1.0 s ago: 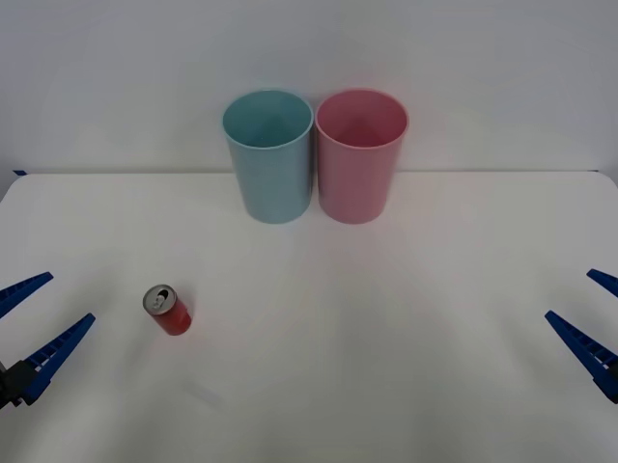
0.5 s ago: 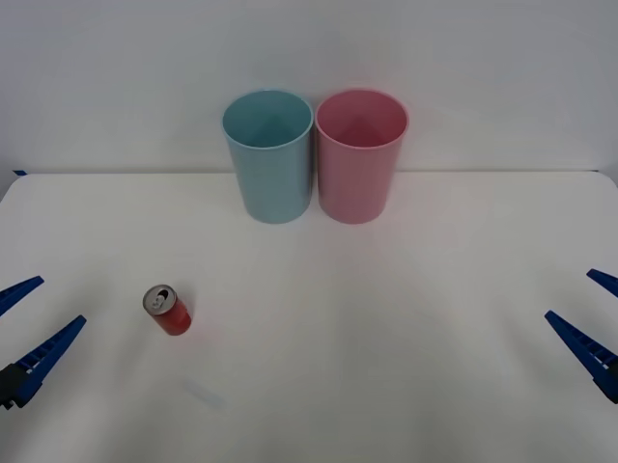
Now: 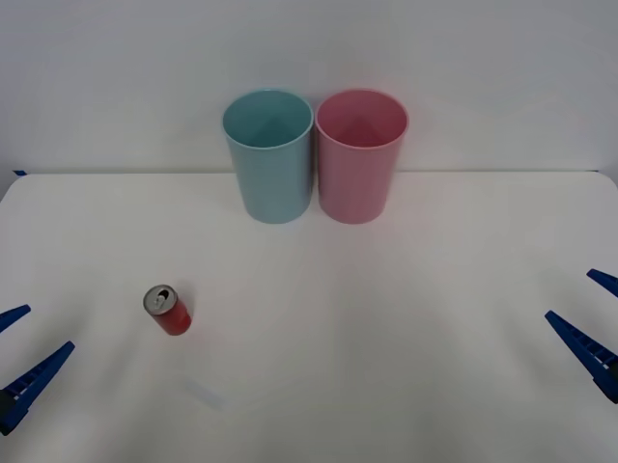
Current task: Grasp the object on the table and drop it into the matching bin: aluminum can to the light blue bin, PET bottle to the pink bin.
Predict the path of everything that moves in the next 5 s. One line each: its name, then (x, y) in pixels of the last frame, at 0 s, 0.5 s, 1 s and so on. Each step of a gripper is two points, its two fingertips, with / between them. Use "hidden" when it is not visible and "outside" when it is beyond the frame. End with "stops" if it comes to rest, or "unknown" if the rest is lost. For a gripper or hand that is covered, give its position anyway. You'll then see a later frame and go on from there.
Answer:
red aluminum can: (167, 310) (167, 310) (167, 310) (167, 310) (167, 310) (167, 310) (167, 310) (167, 310) (166, 308) (161, 302) (146, 277)
robot's left gripper: (67, 343)/(27, 309) (80, 360)/(34, 330) (102, 371)/(50, 345) (130, 365)/(81, 343) (161, 354)/(112, 332) (179, 336)/(132, 315) (193, 318)/(146, 300) (202, 303)/(156, 288) (187, 298)/(170, 292) (176, 294)/(172, 293) (161, 268)/(158, 267)

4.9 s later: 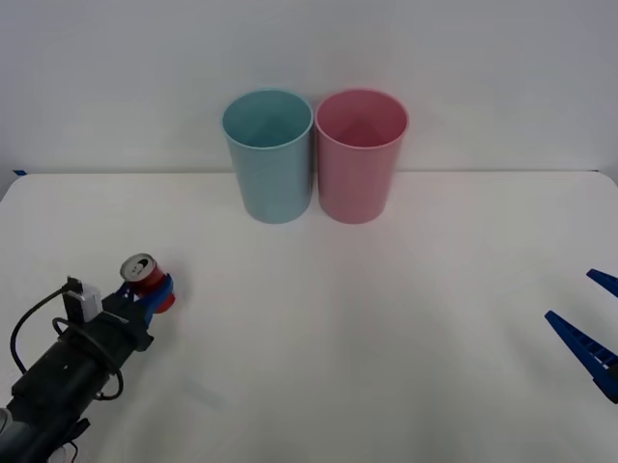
red aluminum can: (148, 283) (134, 238) (123, 193) (140, 137) (189, 82) (225, 64) (248, 57) (262, 116) hidden hidden hidden
robot's left gripper: (163, 273)/(160, 272) (151, 228)/(148, 227) (139, 184)/(135, 183) (155, 126)/(151, 125) (206, 71)/(202, 70) (243, 56)/(239, 55) (263, 49)/(259, 48) (278, 55)/(246, 45) (271, 66)/(224, 53) (226, 97)/(177, 82) (161, 143)/(113, 121)

